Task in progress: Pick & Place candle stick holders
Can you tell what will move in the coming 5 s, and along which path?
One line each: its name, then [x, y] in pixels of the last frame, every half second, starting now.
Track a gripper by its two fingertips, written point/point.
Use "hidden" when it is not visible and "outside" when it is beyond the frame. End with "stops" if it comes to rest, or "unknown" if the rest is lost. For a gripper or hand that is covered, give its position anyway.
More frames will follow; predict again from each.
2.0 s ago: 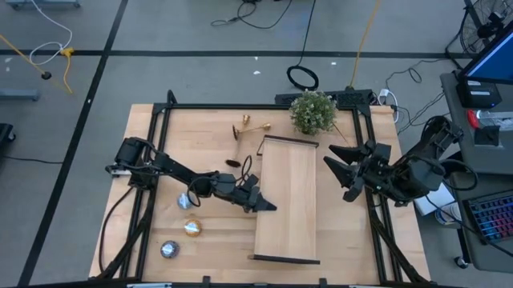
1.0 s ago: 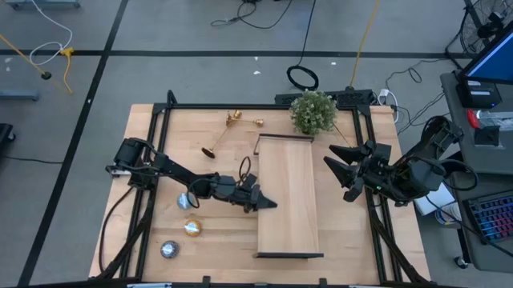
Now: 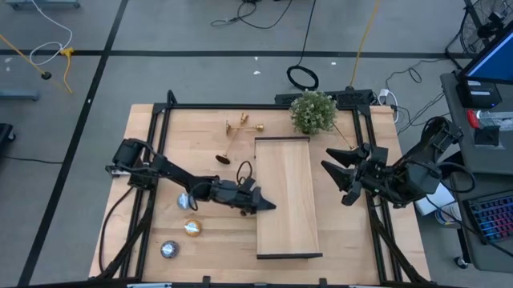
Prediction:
robot's left gripper: [272, 210]/[275, 208] [264, 218]/[272, 214] [221, 218]/[229, 220] [209, 236]/[212, 239] [226, 231]/[226, 231] [227, 229]/[227, 229] [228, 228]/[228, 228] [229, 227]/[229, 227] [229, 226]/[229, 226] [227, 219]/[227, 220] [227, 211]/[227, 211]
robot's right gripper: [322, 161]/[326, 151] [322, 162]/[326, 151] [322, 162]/[327, 151] [311, 186]/[314, 173] [313, 216]/[313, 216] [332, 206]/[332, 205] [320, 212]/[320, 212] [315, 210]/[315, 210] [314, 210]/[314, 210] [314, 208]/[314, 208] [306, 198]/[306, 198]

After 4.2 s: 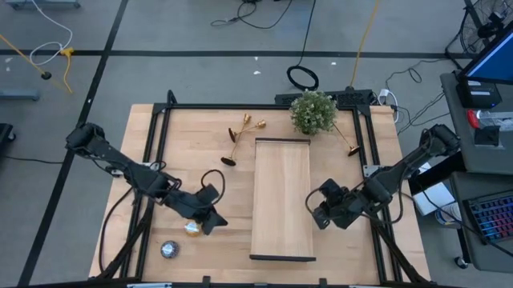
robot's left gripper: [227, 223]/[228, 223] [227, 218]/[227, 218] [229, 204]/[229, 204] [235, 193]/[236, 193] [237, 187]/[237, 187] [236, 191]/[237, 191] stops
robot's right gripper: [316, 209]/[316, 209] [314, 205]/[314, 205] [297, 193]/[297, 193] [304, 157]/[304, 157] [335, 138]/[335, 138] [344, 142]/[345, 142] [347, 139]/[353, 136] [343, 137]/[353, 133] [347, 145]/[355, 142] [343, 141]/[347, 140] [345, 152]/[349, 151]

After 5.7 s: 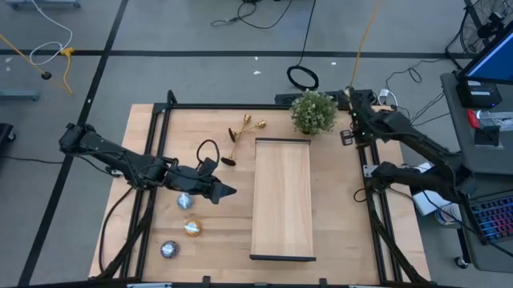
tall gold candlestick holder: [354, 118] [349, 99] [336, 109] [318, 138] [305, 144] [301, 146] [298, 146] [298, 145] [300, 147] [302, 149] [304, 151]
robot's right gripper: [359, 135]/[361, 134] [349, 99]/[350, 99] [324, 137]/[324, 136] [310, 154]/[310, 153] [296, 154]/[296, 153] [294, 153]/[294, 152] [289, 155]/[289, 154] stops

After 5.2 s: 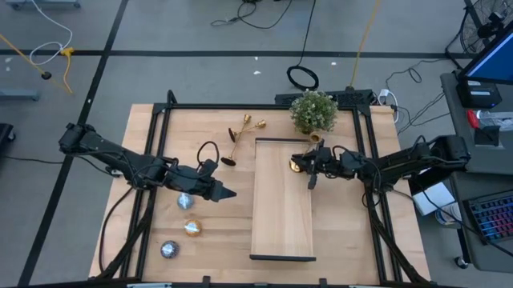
robot's right gripper: [291, 157]/[292, 155] [291, 158]/[292, 154] [292, 156]/[293, 149] [292, 159]/[292, 152] [290, 160]/[292, 151] [292, 158]/[296, 148] [297, 151]/[303, 141] [298, 145]/[304, 136] [295, 144]/[301, 136] [285, 146]/[290, 136] [284, 144]/[290, 134]

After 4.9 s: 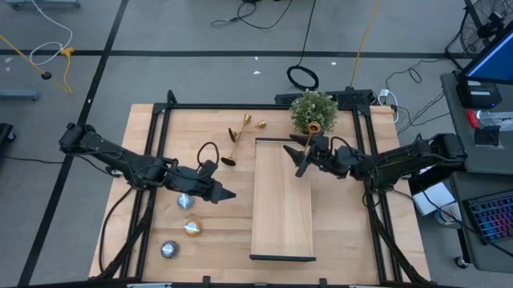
robot's right gripper: [284, 145]/[289, 136] [284, 141]/[290, 133] [283, 139]/[289, 131] [285, 136]/[290, 129] [285, 136]/[289, 129] [285, 136]/[290, 128] [286, 140]/[291, 131] [294, 144]/[299, 135] [298, 149]/[301, 143] [299, 147]/[299, 146] [295, 145]/[295, 144]

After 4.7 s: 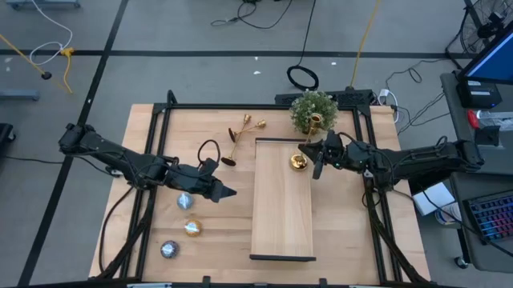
robot's left gripper: [236, 193]/[237, 193] [236, 193]/[237, 193] [236, 193]/[236, 193] [236, 193]/[236, 193] [236, 193]/[236, 193] [236, 191]/[237, 191] [238, 185]/[238, 185] [227, 199]/[227, 199] [225, 216]/[225, 216] [232, 226]/[232, 226] [240, 222]/[240, 222]
robot's right gripper: [299, 145]/[299, 145] [293, 146]/[294, 145] [294, 147]/[294, 146] [292, 147]/[295, 141] [294, 146]/[299, 136] [308, 146]/[312, 137] [314, 168]/[314, 160] [316, 176]/[316, 173] [315, 182]/[315, 182] [319, 194]/[319, 194] [319, 194]/[319, 194]

